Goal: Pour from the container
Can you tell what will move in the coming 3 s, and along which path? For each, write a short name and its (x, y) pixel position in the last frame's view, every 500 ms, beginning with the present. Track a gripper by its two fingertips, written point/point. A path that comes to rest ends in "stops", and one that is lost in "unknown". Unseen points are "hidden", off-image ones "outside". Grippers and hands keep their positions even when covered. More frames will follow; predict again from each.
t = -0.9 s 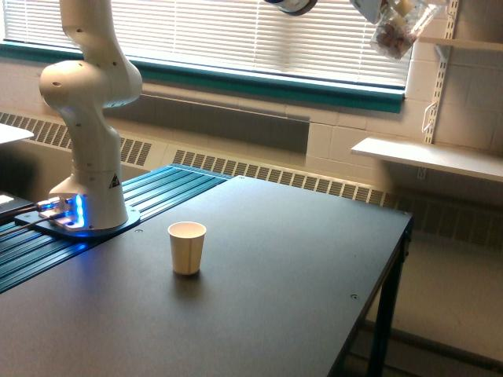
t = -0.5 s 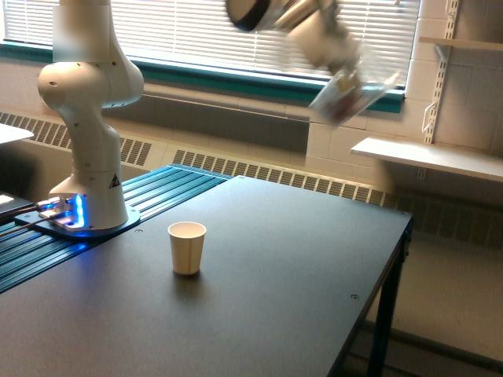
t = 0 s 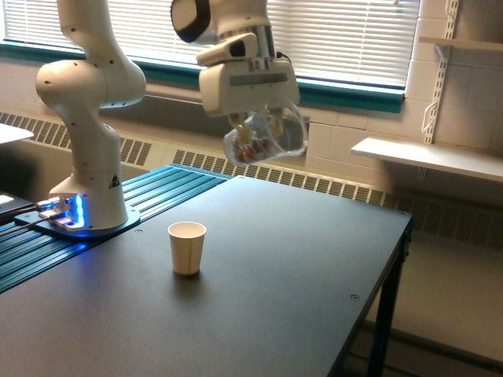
clear plastic cup: (266, 136) (240, 144) (215, 152) (195, 163) (186, 171) (182, 179) (181, 185)
small reddish pieces: (252, 149) (227, 152) (208, 153) (189, 162) (182, 169) (181, 187) (181, 228)
gripper: (261, 139)/(264, 138) (235, 144)/(239, 144) (211, 149)/(214, 148) (187, 159)/(191, 159) (181, 165)/(184, 164) (177, 170)/(180, 170) (174, 176)/(178, 176)

